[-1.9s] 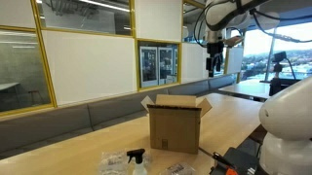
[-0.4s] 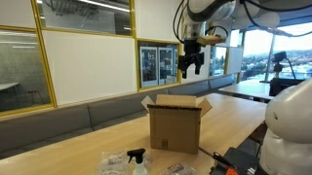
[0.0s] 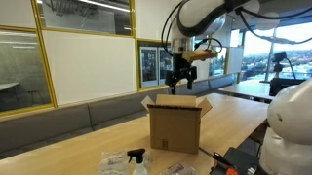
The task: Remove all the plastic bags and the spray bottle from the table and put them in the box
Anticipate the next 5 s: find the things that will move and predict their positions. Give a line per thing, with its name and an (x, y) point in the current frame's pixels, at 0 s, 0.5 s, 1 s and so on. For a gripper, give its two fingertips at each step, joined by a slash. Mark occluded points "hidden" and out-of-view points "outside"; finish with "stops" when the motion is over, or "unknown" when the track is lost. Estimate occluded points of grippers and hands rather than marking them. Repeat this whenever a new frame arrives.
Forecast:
small clear plastic bag: (177, 173) (177, 173) (177, 173) (177, 173) (177, 173) (177, 173) (176, 173) (174, 171) (169, 158) (168, 143) (165, 126)
gripper: (189, 89)/(174, 94) (188, 111)/(171, 115) (195, 128)/(178, 129) (200, 152)/(184, 150) (192, 165)/(178, 158) outside/(172, 168) outside/(171, 169) (179, 173)/(174, 171) (174, 161)/(172, 159) (172, 142)/(170, 142) (169, 124)/(168, 124)

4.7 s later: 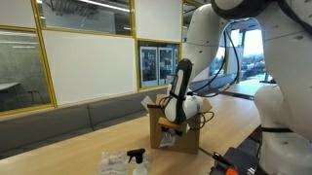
small clear plastic bag: (168, 139) (163, 119) (158, 100) (166, 90) (182, 87) (189, 91) (192, 99) (190, 101) hidden hidden hidden
gripper: (172, 137)/(170, 137) (168, 118)/(166, 118) (162, 99)/(161, 100) (164, 80)/(163, 80) (184, 81)/(183, 81) (198, 91)/(196, 91) (195, 97)/(194, 98) (191, 98)/(188, 99) (192, 99)/(184, 102) (186, 97)/(174, 100) (172, 87)/(160, 90)

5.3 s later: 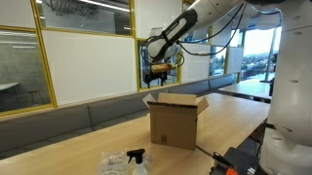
gripper: (162, 85)/(150, 88) (145, 95)/(132, 96) (139, 117)/(129, 120) (142, 134)/(134, 140) (146, 140)/(140, 147) (148, 143)/(141, 152) (148, 148)/(139, 157) (145, 150)/(136, 159) (145, 155)/(136, 164) (147, 158)/(138, 167) (146, 162)/(141, 167)

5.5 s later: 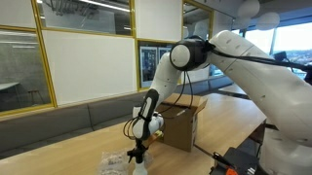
small clear plastic bag: (141, 157) (137, 132) (142, 107) (153, 91) (168, 90) (174, 97) (171, 105) (169, 109) hidden hidden hidden
gripper: (143, 157)/(142, 158) (138, 136)/(137, 136) (140, 107)/(139, 108) (153, 90)/(152, 90) (169, 87)/(168, 87) (178, 97)/(176, 98) (170, 110)/(168, 111) (173, 112)/(168, 116) (169, 107)/(162, 111) (151, 102)/(142, 106) (134, 104)/(125, 108)

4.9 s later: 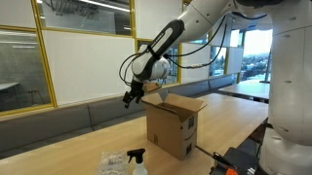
large clear plastic bag: (114, 166) (114, 166) (114, 166) (114, 166) (114, 166) (114, 167) (114, 168) (114, 170) (114, 171) (115, 172) (116, 173)
gripper: (136, 103)/(127, 108) (120, 111)/(111, 117) (106, 130)/(99, 139) (102, 151)/(97, 162) (105, 164)/outside (110, 170)/outside outside outside outside outside outside

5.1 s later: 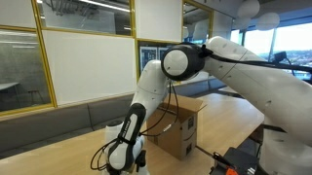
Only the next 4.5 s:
large clear plastic bag: (116, 173) (120, 164) (122, 148) (121, 121) (128, 100) (142, 84) (152, 88) (163, 93) (179, 94) (178, 101)
gripper: outside (118, 171)/(117, 173) (126, 140)/(125, 142) (123, 115)/(122, 116) (128, 93)/(127, 95) (145, 80)/(144, 81) (153, 85)/(152, 86) (162, 90)/(162, 91) (179, 92)/(179, 92) (179, 99)/(179, 100)

